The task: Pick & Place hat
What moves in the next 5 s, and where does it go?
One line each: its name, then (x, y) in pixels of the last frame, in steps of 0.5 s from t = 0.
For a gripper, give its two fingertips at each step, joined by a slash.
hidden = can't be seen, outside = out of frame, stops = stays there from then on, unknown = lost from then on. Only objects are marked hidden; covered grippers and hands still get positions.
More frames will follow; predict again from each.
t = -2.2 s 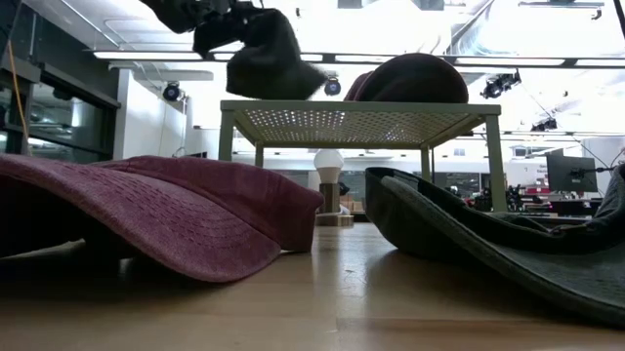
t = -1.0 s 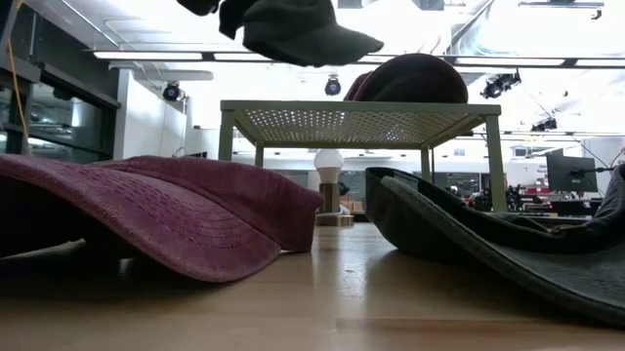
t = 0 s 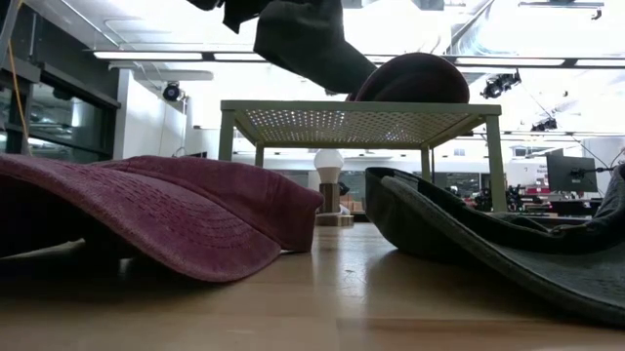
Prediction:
dark green cap: (311, 47) (304, 37) (298, 27) (295, 21) (298, 22) (296, 18) (303, 12) (296, 17) (275, 14) (244, 5) (265, 24)

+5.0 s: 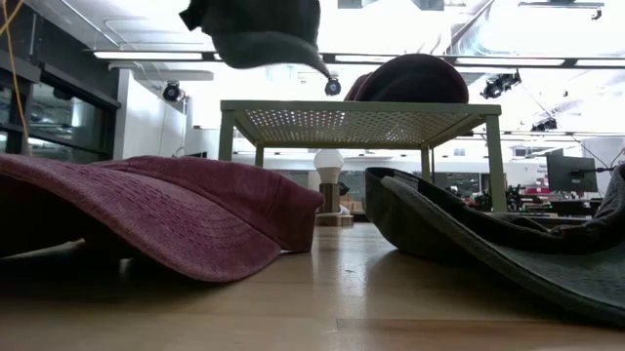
dark green cap: (265, 24) (280, 52) (291, 71) (296, 80) (302, 88) stops
robot's left gripper: outside (282, 2)/(282, 2) (296, 60)/(296, 60) (298, 95)/(298, 95) (301, 92)/(300, 85) (299, 83)/(295, 62) (291, 61)/(287, 39) (277, 35)/(272, 14) (265, 18)/outside stops

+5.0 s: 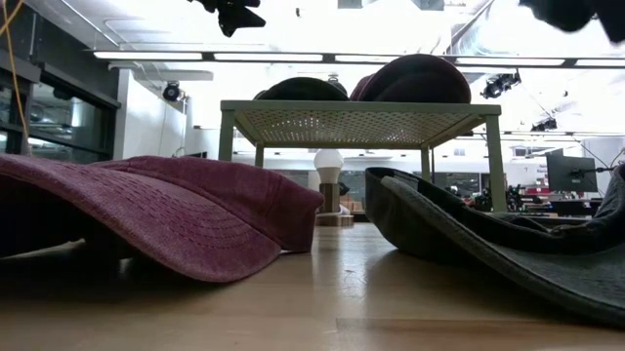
dark green cap: (518, 239) (518, 239) (515, 239) (498, 196) (483, 156) hidden hidden hidden hidden hidden hidden
robot's left gripper: (264, 22)/(258, 3) (261, 28)/(256, 10) (258, 33)/(254, 15) (257, 34)/(253, 16) (258, 27)/(252, 8) outside outside outside outside outside outside
robot's right gripper: outside (569, 154)/outside (571, 187)/outside (623, 197)/outside outside outside outside outside outside outside outside

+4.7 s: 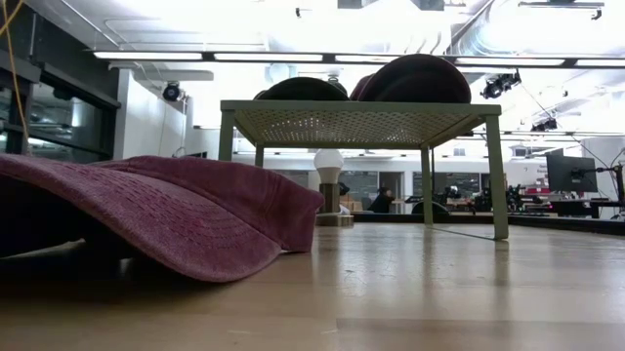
dark green cap: hidden hidden hidden hidden (338, 2) hidden hidden hidden hidden (289, 10) (302, 7)

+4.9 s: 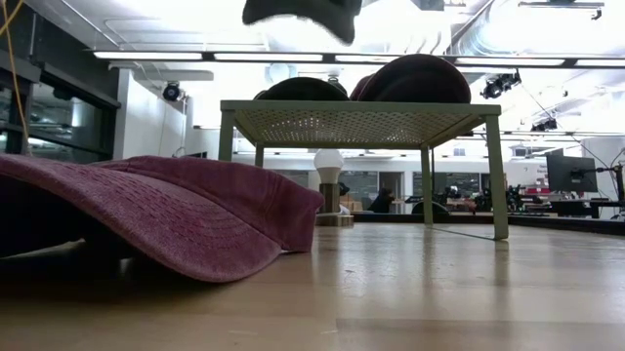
dark green cap: (303, 4) (301, 19) (300, 33) (297, 47) (288, 55) (289, 62) (295, 73) (295, 73) (295, 77) stops
robot's left gripper: outside outside outside (307, 10)/(307, 10) (289, 32)/(290, 31) (290, 39)/(291, 38) (294, 62)/(295, 61) (292, 49)/(306, 41) (283, 34)/(297, 25) (244, 16)/(255, 5) (210, 3)/outside

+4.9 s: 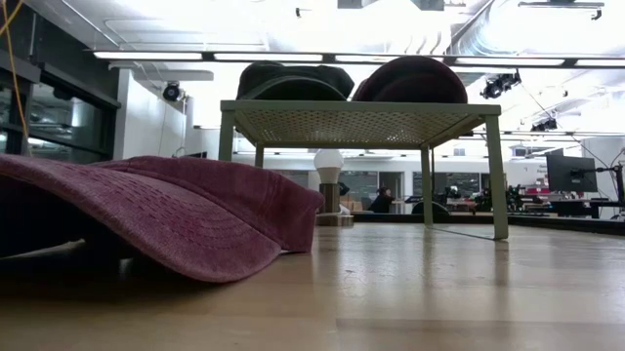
dark cap: (39, 214) (39, 214) (39, 214) (39, 214) (39, 214) (39, 214) (39, 214) (35, 201) (84, 74) hidden hidden
maroon cap: (166, 213) (166, 213) (166, 213) (166, 213) (166, 213) (166, 213) (166, 213) (166, 213) (183, 215) stops
robot's left gripper: outside (130, 66)/(136, 47) (8, 105)/(31, 82) outside/(6, 124) outside outside outside outside outside outside outside

